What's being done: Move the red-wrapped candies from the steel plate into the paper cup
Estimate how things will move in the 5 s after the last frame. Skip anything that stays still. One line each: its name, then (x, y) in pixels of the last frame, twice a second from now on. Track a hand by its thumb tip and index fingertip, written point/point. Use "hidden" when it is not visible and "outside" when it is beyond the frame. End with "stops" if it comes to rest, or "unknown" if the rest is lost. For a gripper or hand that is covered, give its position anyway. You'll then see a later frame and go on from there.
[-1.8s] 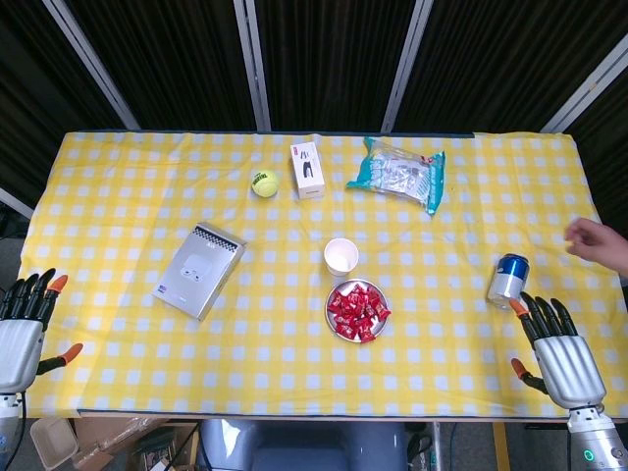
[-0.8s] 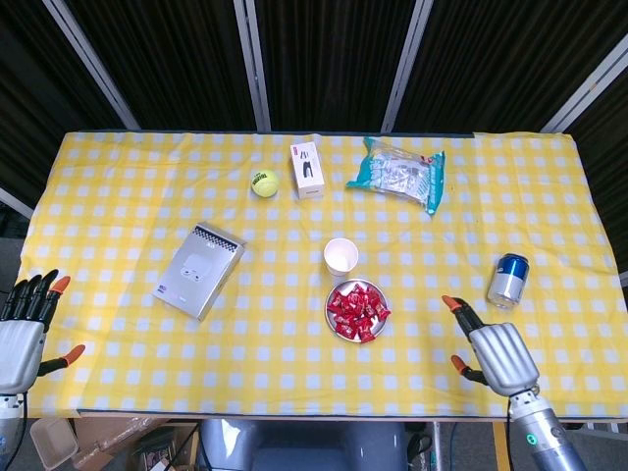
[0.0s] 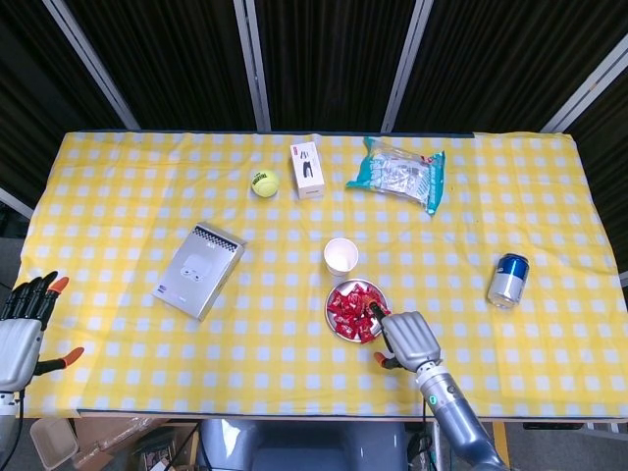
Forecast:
red-wrapped candy: (357, 310) (357, 310) (356, 311) (354, 313) (353, 312) (353, 306) (353, 288) (348, 270) (342, 259) stops
red-wrapped candy: (344, 319) (344, 319) (344, 319) (336, 319) (328, 323) (325, 328) stops
red-wrapped candy: (366, 333) (365, 332) (364, 330) hidden hidden hidden (373, 317) stops
right robot hand: (375, 353)/(364, 298) (363, 346)/(354, 290) (360, 337)/(353, 289) (356, 329)/(355, 301) (351, 322)/(352, 303) (351, 313)/(349, 294) (351, 296)/(351, 279) (345, 277)/(346, 262) (339, 264)/(341, 251) (337, 262)/(339, 247) (334, 258)/(334, 232)

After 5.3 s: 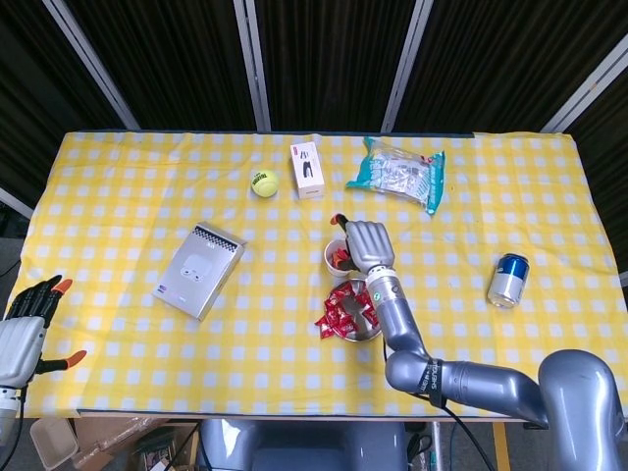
red-wrapped candy: (325, 328) (325, 328) (325, 328) (325, 328) (325, 328) (325, 328) (325, 328) (325, 328) (325, 328) (325, 328) (324, 309)
right robot hand: (334, 256)/(332, 223) (334, 261)/(332, 207) (339, 273)/(335, 217) (365, 323)/(351, 265) (372, 357)/(361, 311) (344, 371)/(331, 329) (331, 356)/(314, 322) (326, 342)/(311, 315) (326, 336)/(315, 316) (327, 333)/(318, 320) (326, 314)/(319, 303)

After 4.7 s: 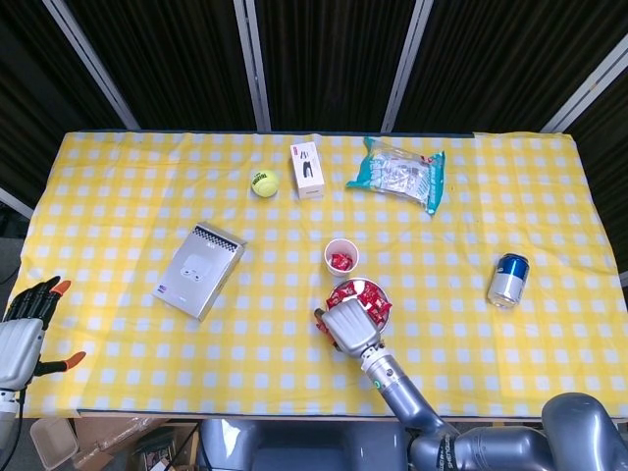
red-wrapped candy: (325, 328) (323, 297) (336, 257) stops
right robot hand: (327, 333)/(319, 321) (326, 302)/(319, 291) (341, 262)/(334, 248) (348, 259)/(337, 229) (355, 303)/(341, 265) (360, 336)/(345, 294) (359, 343)/(345, 302) (355, 337)/(342, 295) (352, 331)/(341, 288) (353, 330)/(345, 292) (354, 328)/(348, 301)

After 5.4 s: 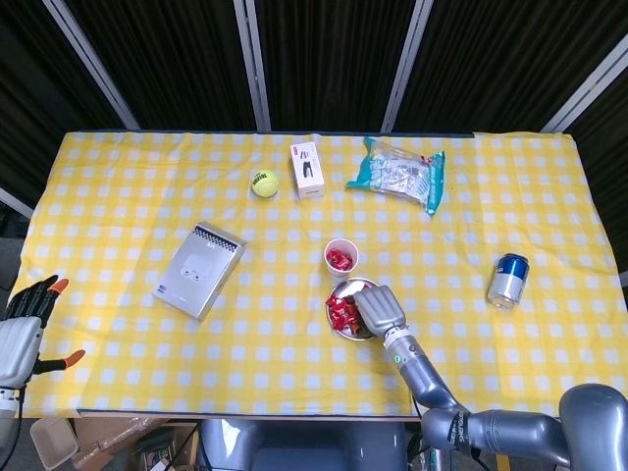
red-wrapped candy: (348, 317) (344, 308) (344, 281) (342, 252) (346, 247) (349, 255) stops
right robot hand: (353, 325)/(348, 307) (351, 319)/(348, 299) (352, 291)/(349, 274) (350, 266)/(349, 247) (355, 261)/(352, 244) (355, 261)/(348, 241) (353, 261)/(342, 235) (352, 258)/(340, 223) (353, 253)/(340, 211) (352, 265)/(338, 221) (357, 307)/(342, 268)

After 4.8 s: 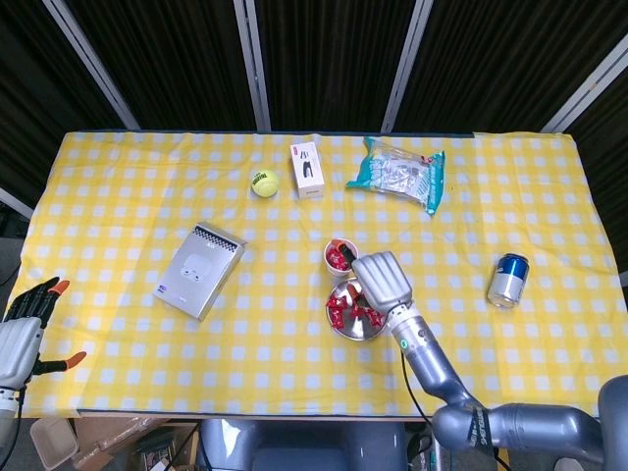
red-wrapped candy: (367, 292) (367, 292) (367, 292) (367, 292) (367, 294) (372, 310) (367, 311) (358, 309) (346, 283) (336, 256) (338, 252)
right robot hand: (349, 286)/(333, 242) (368, 339)/(355, 307) (372, 331)/(364, 297) (375, 329)/(366, 288) (375, 327)/(370, 291) (373, 324)/(368, 305) (366, 321)/(364, 306) (357, 317)/(356, 303) (345, 292)/(342, 277) (335, 265)/(331, 251) (339, 259)/(332, 236)

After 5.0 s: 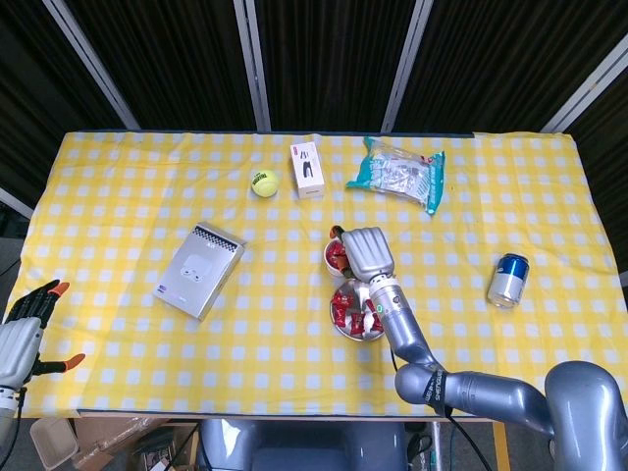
red-wrapped candy: (378, 322) (378, 322) (378, 322) (378, 322) (379, 318) (374, 318) (364, 304) (353, 265) (349, 253) (347, 258) (347, 260)
right robot hand: (339, 259)/(332, 236) (344, 268)/(336, 238) (369, 319)/(360, 288) (374, 330)/(366, 311) (382, 331)/(376, 305) (375, 328)/(372, 309) (364, 314)/(362, 298) (353, 273)/(351, 258) (348, 259)/(345, 242) (352, 260)/(345, 238) (367, 287)/(360, 263)

